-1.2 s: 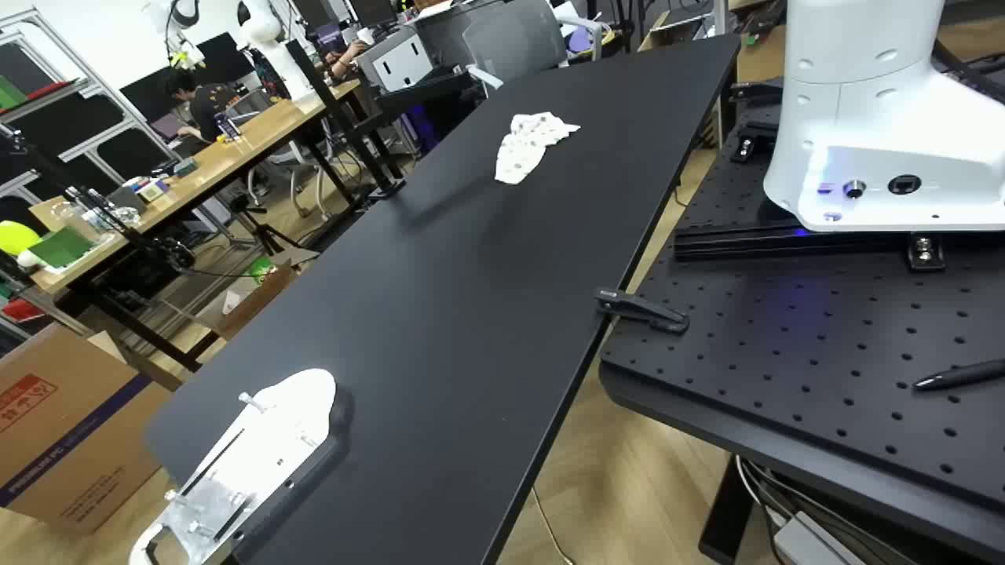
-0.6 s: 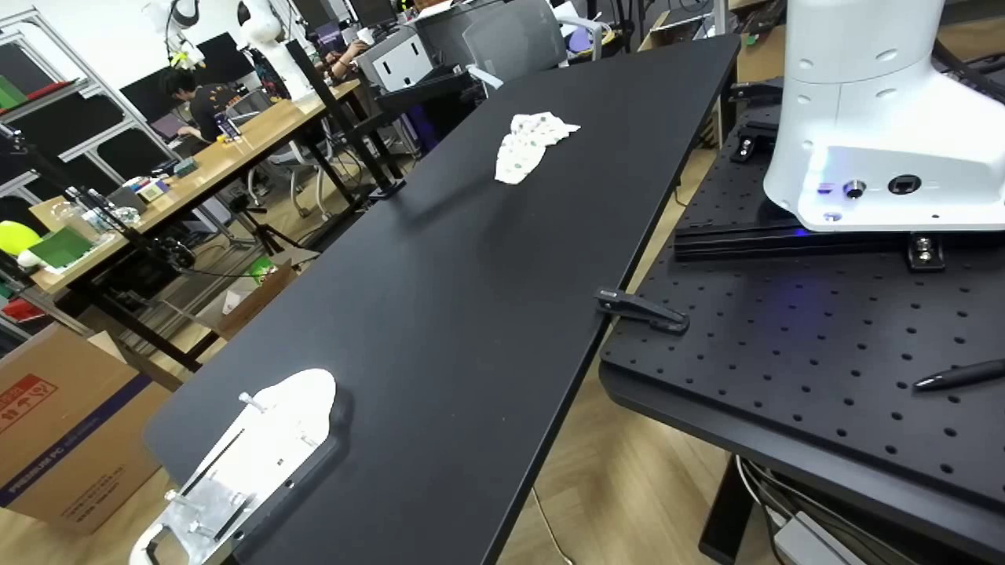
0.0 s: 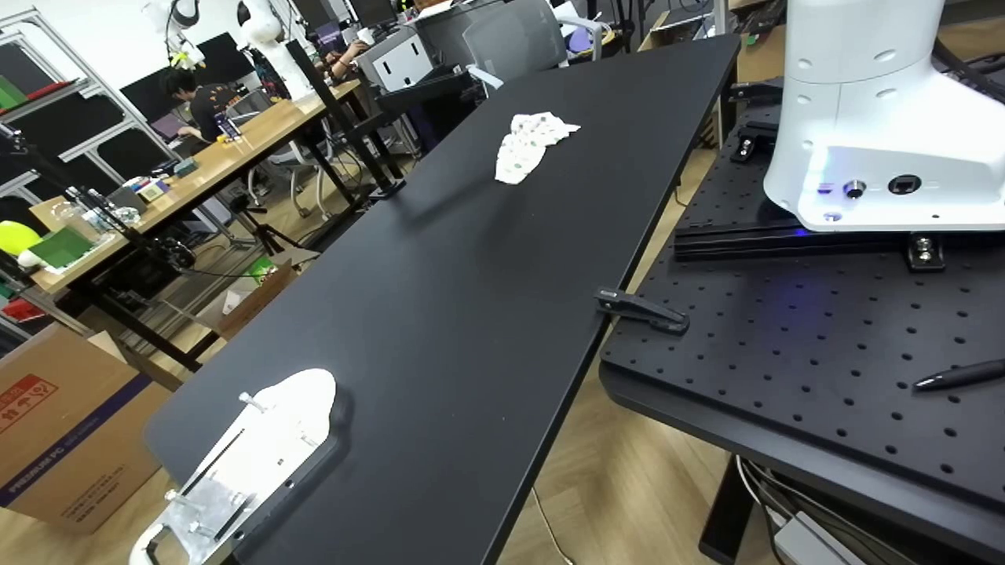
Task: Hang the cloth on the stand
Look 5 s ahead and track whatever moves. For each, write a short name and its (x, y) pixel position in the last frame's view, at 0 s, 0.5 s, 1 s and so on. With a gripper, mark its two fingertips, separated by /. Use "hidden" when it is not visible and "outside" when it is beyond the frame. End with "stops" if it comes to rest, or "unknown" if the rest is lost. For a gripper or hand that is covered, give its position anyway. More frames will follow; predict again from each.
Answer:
white patterned cloth: (529, 143) (529, 143) (529, 143) (529, 143) (529, 143) (529, 143) (529, 143) (526, 137) (517, 121) (507, 104) (467, 93)
black robot gripper: outside (520, 27)/(542, 13) (515, 47)/(534, 29) (509, 73)/(526, 51) (509, 101)/(524, 80) (513, 116)/(525, 97) (519, 124)/(525, 112) (518, 120)/(521, 114) (502, 93)/(505, 87) (486, 66)/(489, 61) (441, 48)/(444, 43)

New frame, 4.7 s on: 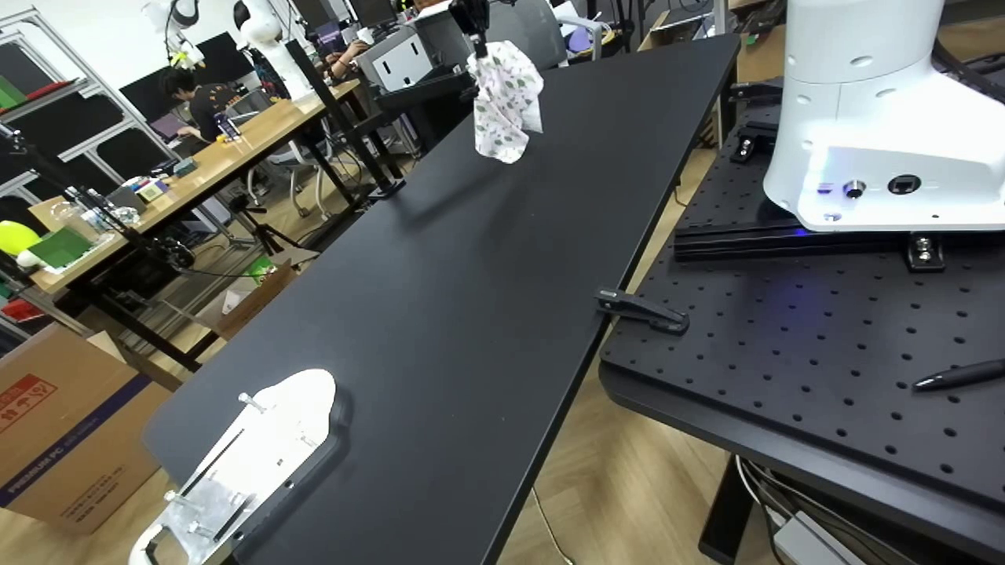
white patterned cloth: (504, 99) (449, 90) (433, 91) (435, 100) (447, 106) (445, 106) (440, 106) (435, 105) stops
black robot gripper: (480, 56)/(484, 52) (422, 43)/(425, 39) (391, 58)/(394, 54) (404, 82)/(407, 77) (433, 109)/(436, 105) (430, 115)/(436, 107) (423, 117)/(433, 105) (415, 119)/(429, 104) (412, 131)/(427, 115) (409, 143)/(424, 126) (407, 154)/(422, 137)

